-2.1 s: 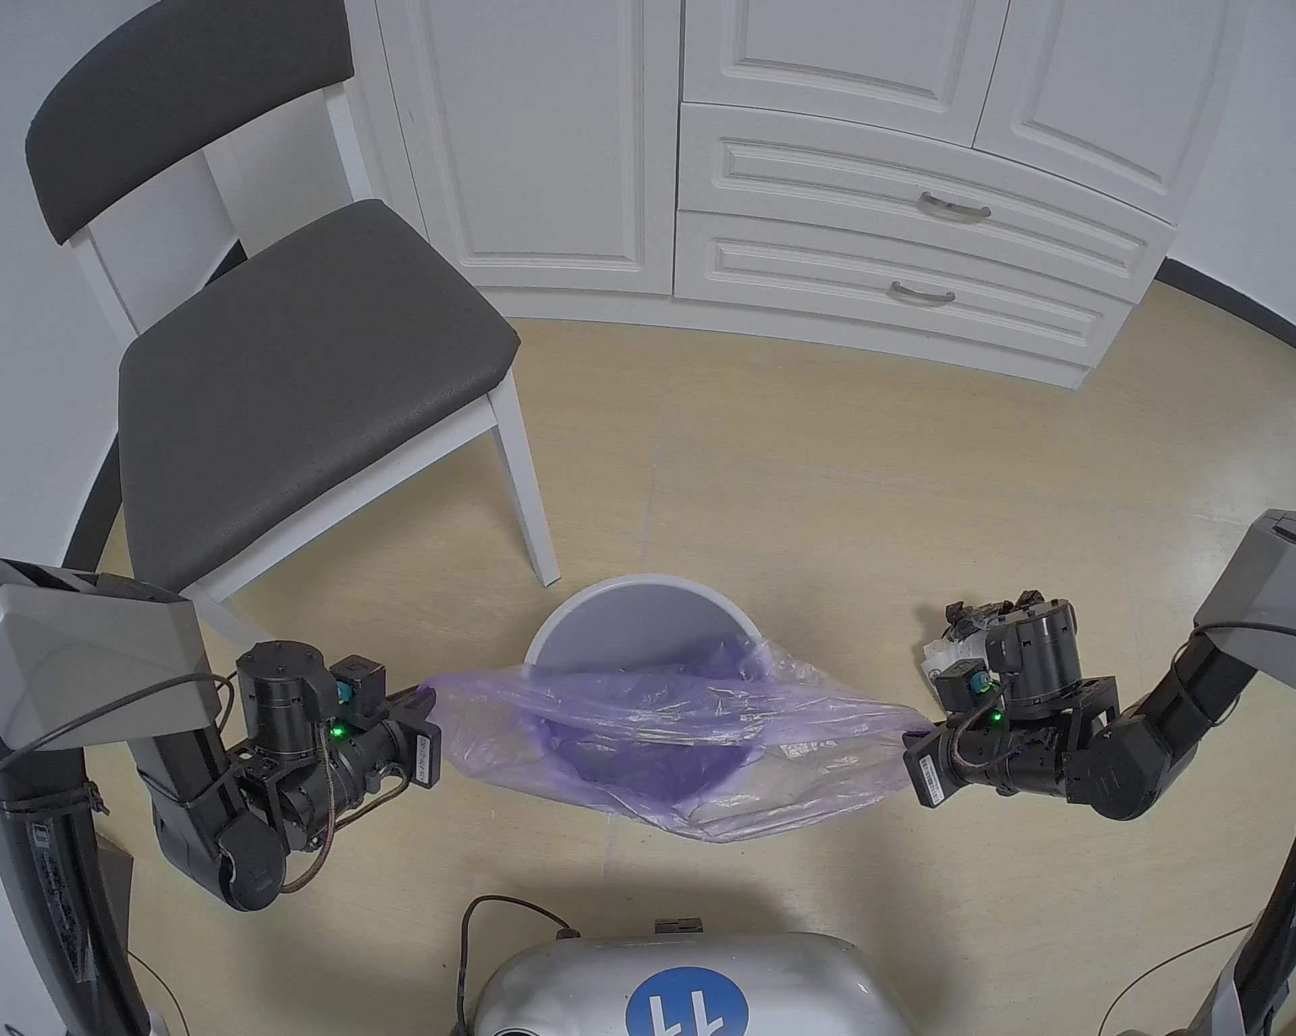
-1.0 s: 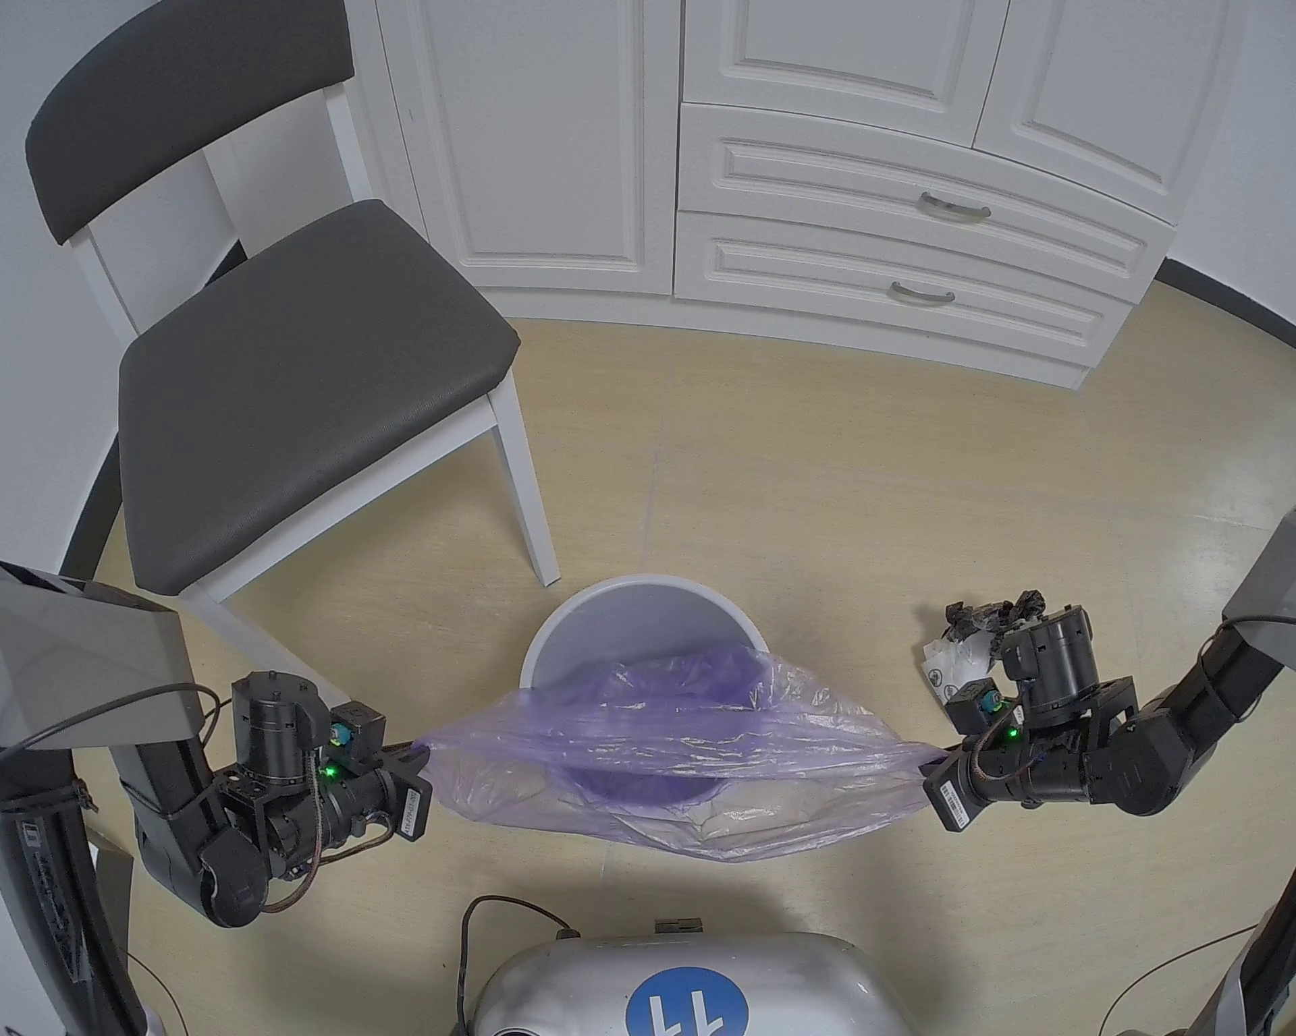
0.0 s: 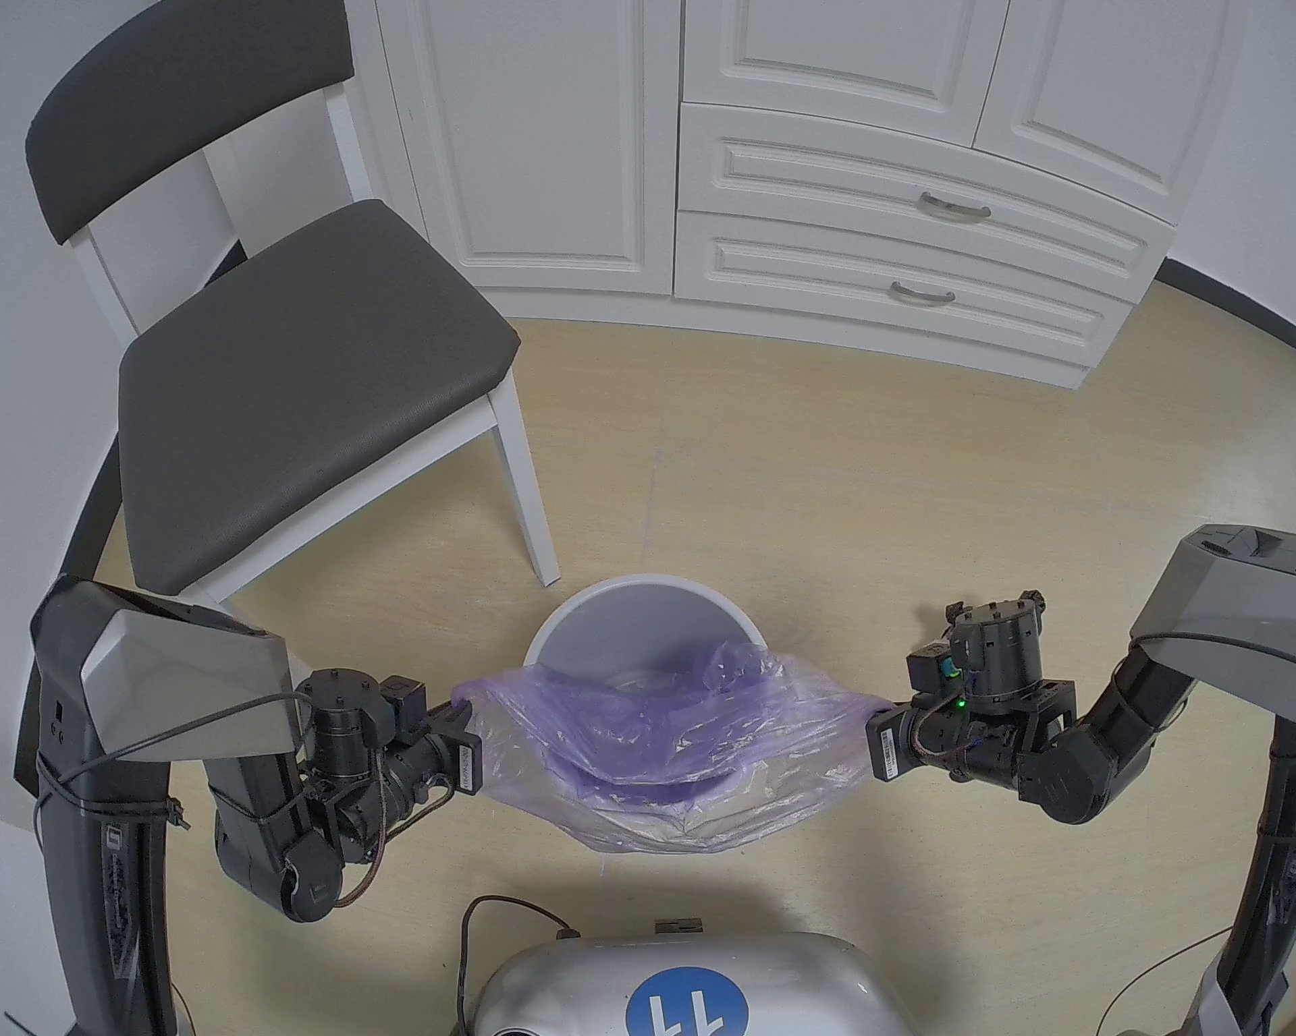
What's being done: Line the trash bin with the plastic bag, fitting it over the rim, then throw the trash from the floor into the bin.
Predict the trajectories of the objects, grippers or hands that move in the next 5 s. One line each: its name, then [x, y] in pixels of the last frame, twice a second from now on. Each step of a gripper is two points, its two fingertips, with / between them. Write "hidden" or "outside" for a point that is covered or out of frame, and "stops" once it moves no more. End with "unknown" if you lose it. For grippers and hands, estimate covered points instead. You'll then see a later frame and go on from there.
robot's left gripper: [461, 705]/[466, 707] [451, 721]/[456, 723] [448, 723]/[453, 724] [453, 708]/[458, 709] [456, 703]/[461, 704] [444, 713]/[449, 714] [446, 708]/[451, 709] [428, 695]/[486, 706] [423, 699]/[506, 723] [415, 674]/[500, 700] [414, 664]/[500, 689]
robot's right gripper: [869, 715]/[874, 713] [878, 732]/[882, 730] [875, 737]/[879, 735] [839, 752]/[910, 715] [864, 756]/[914, 718] [911, 754]/[938, 723] [930, 726]/[960, 695] [857, 663]/[933, 621] [709, 691]/[790, 599] [683, 730]/[729, 623] [657, 758]/[696, 656]

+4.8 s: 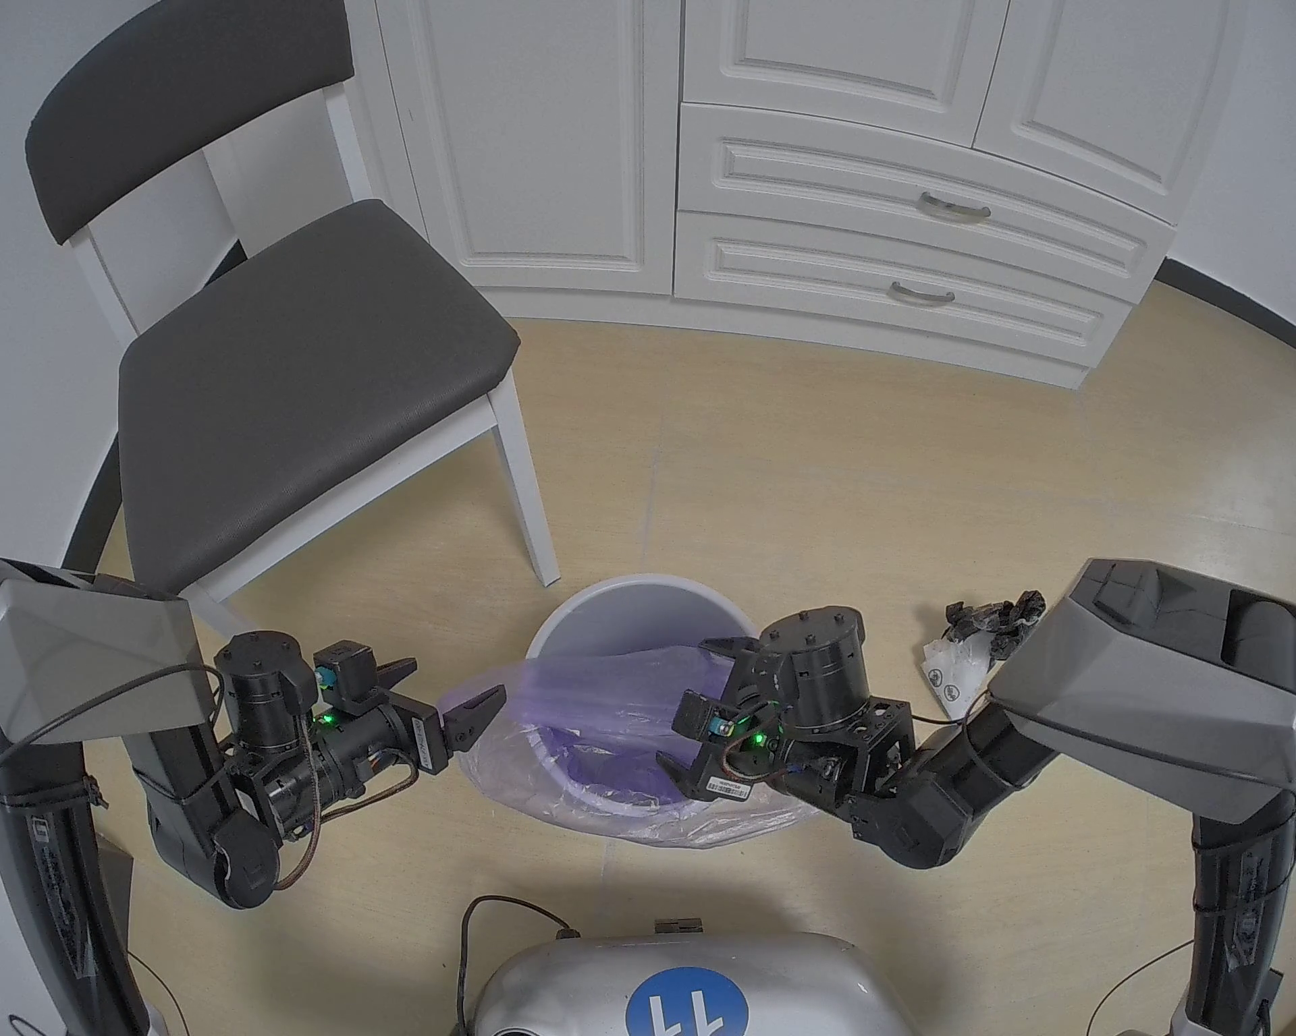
purple plastic bag: [664, 743] [661, 749] [661, 741] [658, 710] [655, 680] [658, 678] [662, 684] [666, 690] [664, 687] [659, 680] [646, 666]
robot's left gripper: [413, 666]/[499, 691] [413, 663]/[499, 688] [410, 662]/[497, 686] [411, 660]/[497, 683] [414, 660]/[500, 683] [417, 659]/[502, 681] [416, 659]/[502, 681] [418, 664]/[504, 685] [450, 618]/[536, 634] [491, 548]/[575, 557] [492, 501]/[572, 493]
robot's right gripper: [663, 754]/[704, 650] [652, 755]/[691, 656] [661, 719]/[686, 659] [668, 619]/[670, 614] [656, 520]/[660, 517] [679, 521]/[683, 518] [673, 510]/[739, 474] [684, 559]/[768, 515] [686, 549]/[777, 515] [675, 584]/[764, 547] [704, 626]/[787, 581]

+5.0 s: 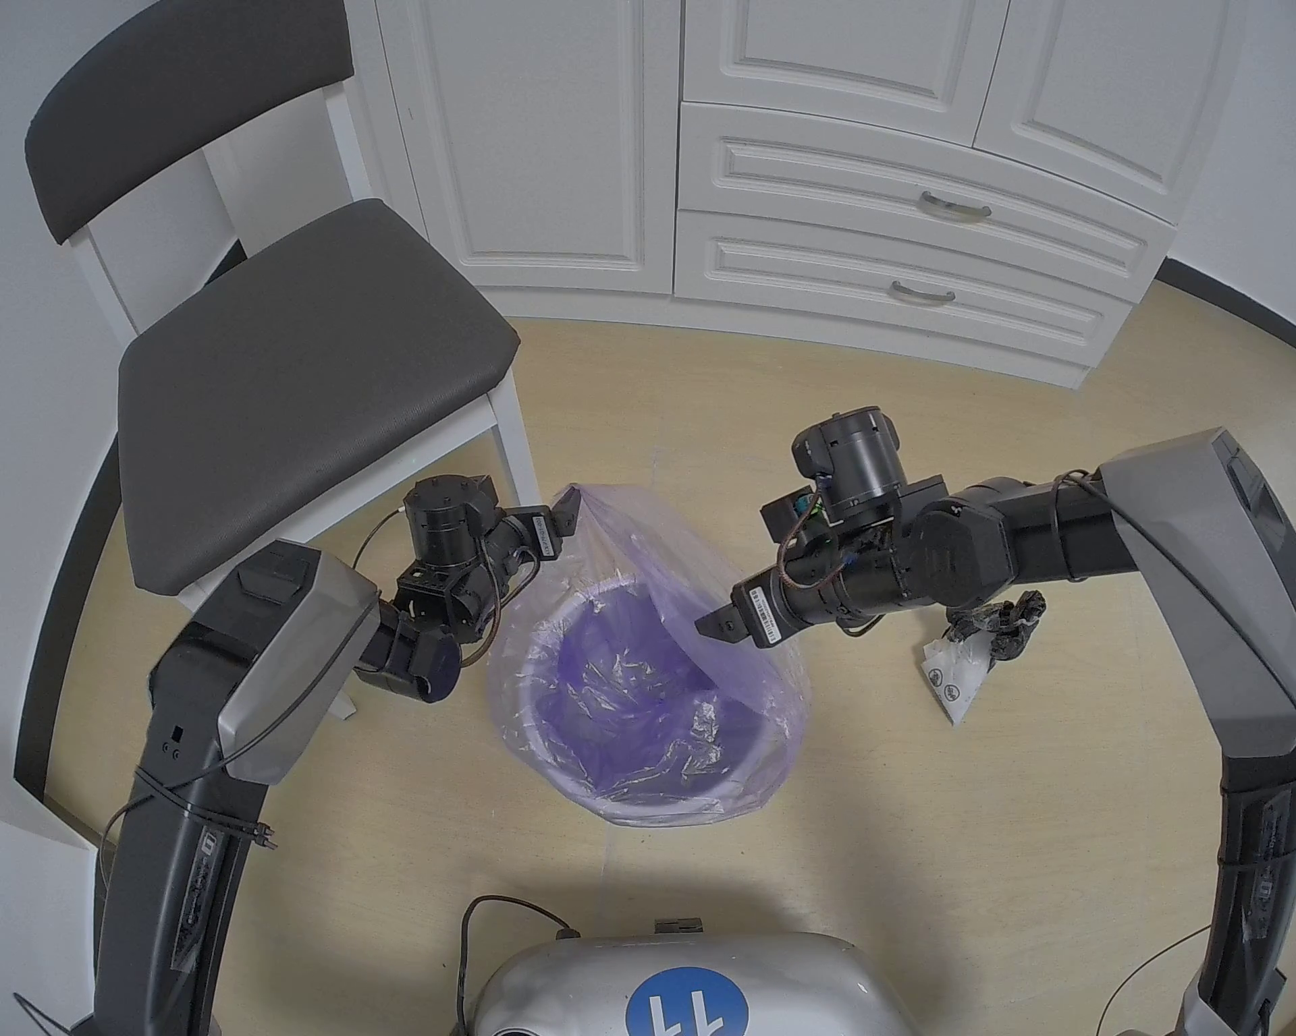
purple plastic bag: [646, 666] [646, 672] [649, 670] [648, 667] [644, 662] [644, 670] [647, 691] [647, 701] stops
robot's left gripper: [492, 501]/[572, 493] [476, 534]/[555, 523] [461, 532]/[541, 524] [446, 525]/[524, 517] [452, 560]/[529, 559] [452, 585]/[526, 584] [461, 625]/[533, 625] [462, 640]/[533, 641] [431, 628]/[504, 627] [397, 642]/[474, 643] [393, 673]/[471, 678]
robot's right gripper: [704, 626]/[787, 581] [715, 627]/[795, 576] [738, 655]/[815, 599] [754, 596]/[831, 547] [748, 554]/[828, 523] [749, 569]/[828, 545] [760, 594]/[837, 571] [766, 620]/[840, 597] [776, 585]/[854, 561] [800, 615]/[882, 585] [799, 672]/[878, 642]

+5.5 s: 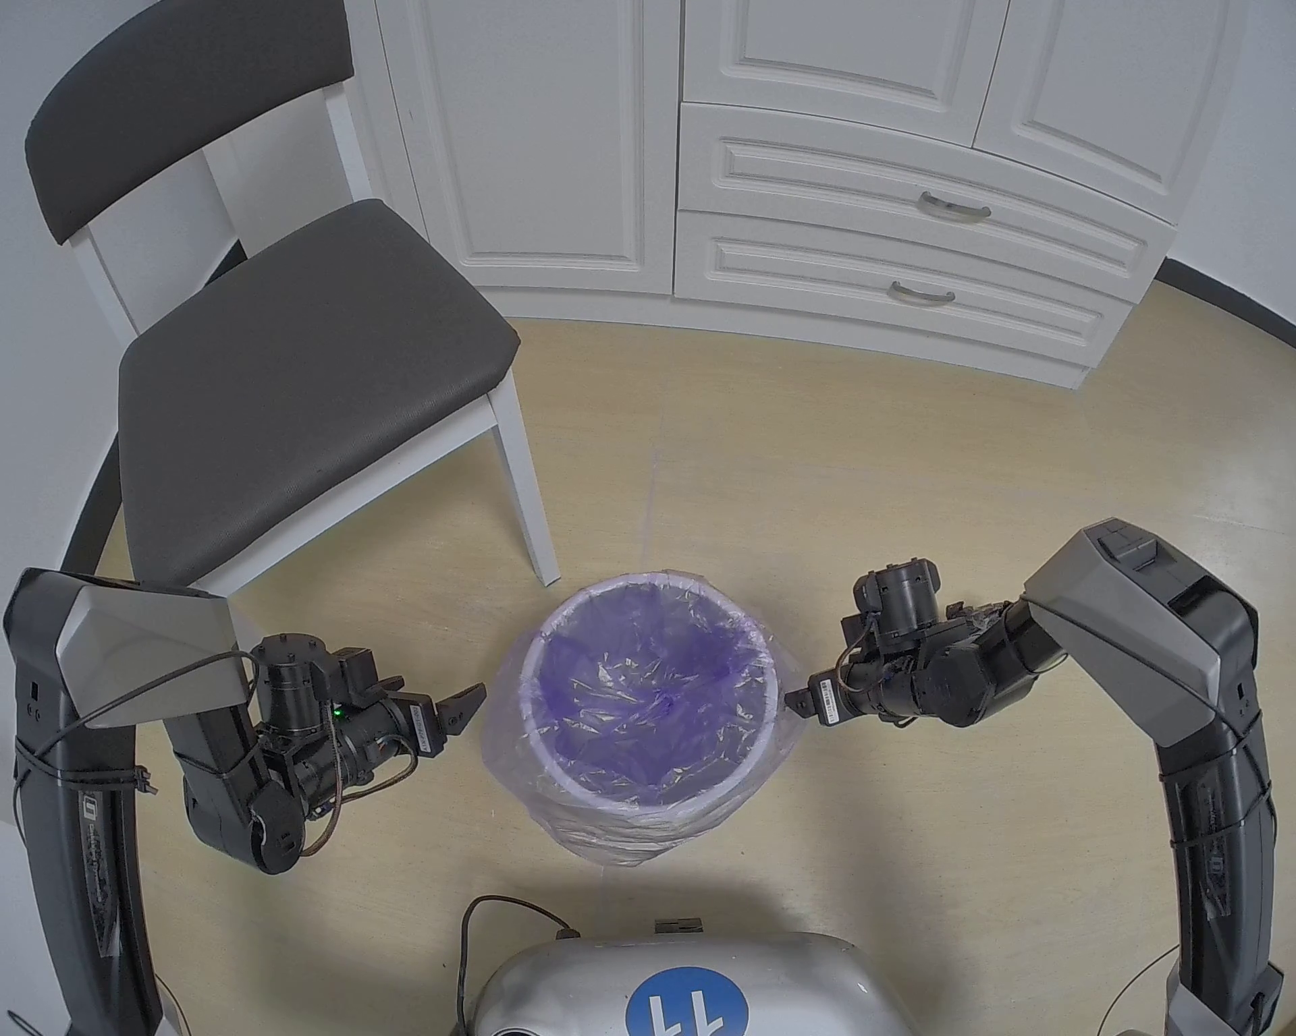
robot's left gripper: [401, 682]/[479, 689] [406, 696]/[485, 703] [416, 717]/[495, 730] [435, 728]/[511, 740] [464, 710]/[538, 720] [439, 716]/[517, 728] [429, 675]/[506, 683] [447, 672]/[522, 678] [462, 696]/[536, 703] [464, 718]/[538, 725] [460, 718]/[534, 725]
robot's right gripper: [792, 699]/[867, 672] [788, 705]/[862, 680] [822, 697]/[901, 665] [829, 661]/[911, 633] [833, 671]/[914, 643] [813, 660]/[894, 649] [788, 662]/[867, 656] [776, 688]/[851, 682] [778, 704]/[850, 699] [782, 725]/[855, 719] [792, 714]/[867, 711]

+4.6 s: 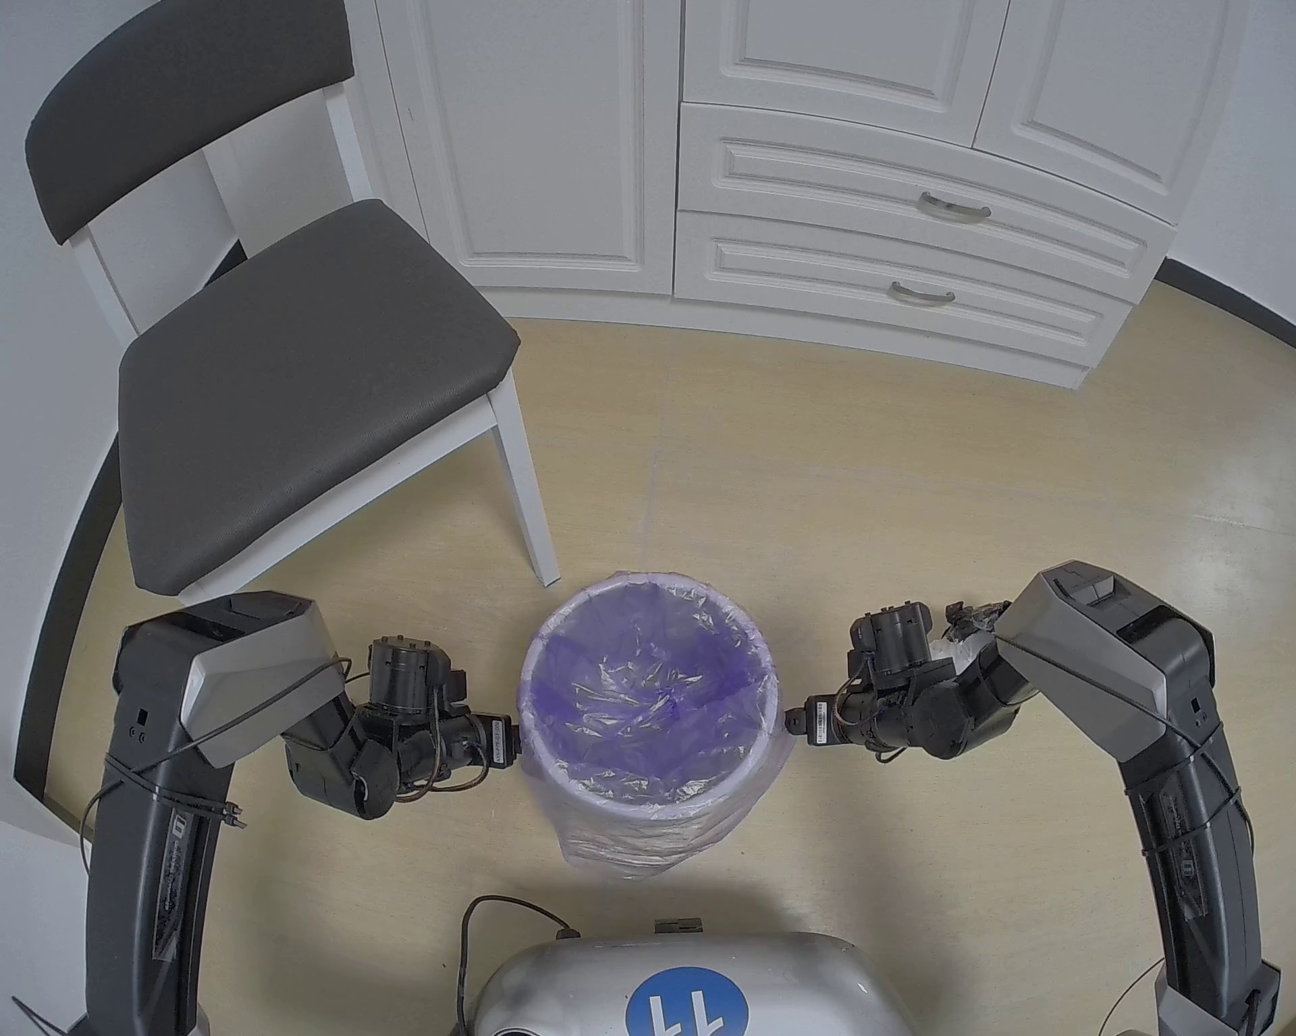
robot's left gripper: [469, 720]/[543, 728] [455, 718]/[530, 726] [418, 721]/[497, 730] [382, 703]/[466, 714] [351, 687]/[438, 705] [343, 671]/[432, 692] stops
robot's right gripper: [783, 722]/[856, 716] [798, 713]/[873, 710] [817, 693]/[901, 686] [850, 656]/[940, 643] [913, 612]/[1002, 598] [948, 578]/[1028, 577] [982, 582]/[1050, 600] [993, 596]/[1053, 622] [990, 605]/[1046, 635] [981, 612]/[1030, 645] [1004, 636]/[1008, 638]

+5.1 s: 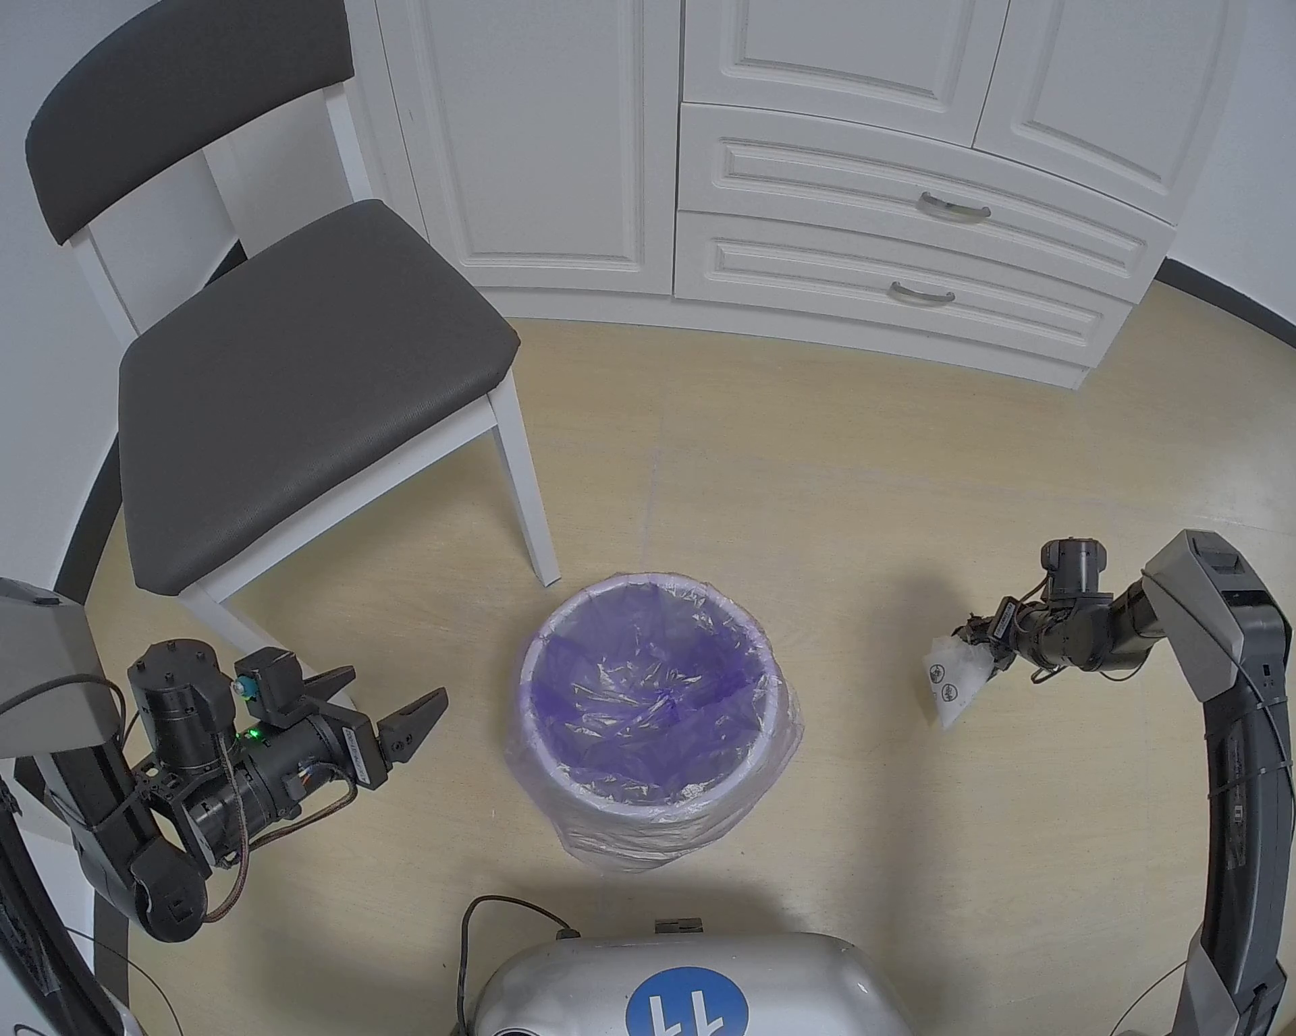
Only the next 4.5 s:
crumpled black plastic: [1000, 633] [1010, 617] [987, 582] [947, 556] [865, 528] [758, 552] [680, 626] [640, 688] [642, 679] [652, 671]
white printed wrapper: [958, 676] [982, 674] [957, 655] [912, 638] [818, 610] [705, 620] [636, 685] [605, 743] [607, 729] [619, 717]
robot's left gripper: [352, 674]/[441, 694] [343, 662]/[432, 682] [330, 641]/[420, 660] [319, 619]/[410, 639] [314, 610]/[406, 631] [319, 616]/[412, 639] stops
robot's right gripper: [1005, 635]/[1009, 637] [1022, 619]/[1027, 620] [1013, 604]/[1018, 603] [965, 553]/[971, 552] [869, 540]/[877, 538] [754, 562]/[762, 559] [684, 632]/[692, 629] [647, 685]/[655, 681] [636, 708]/[644, 704] [668, 659]/[676, 657]

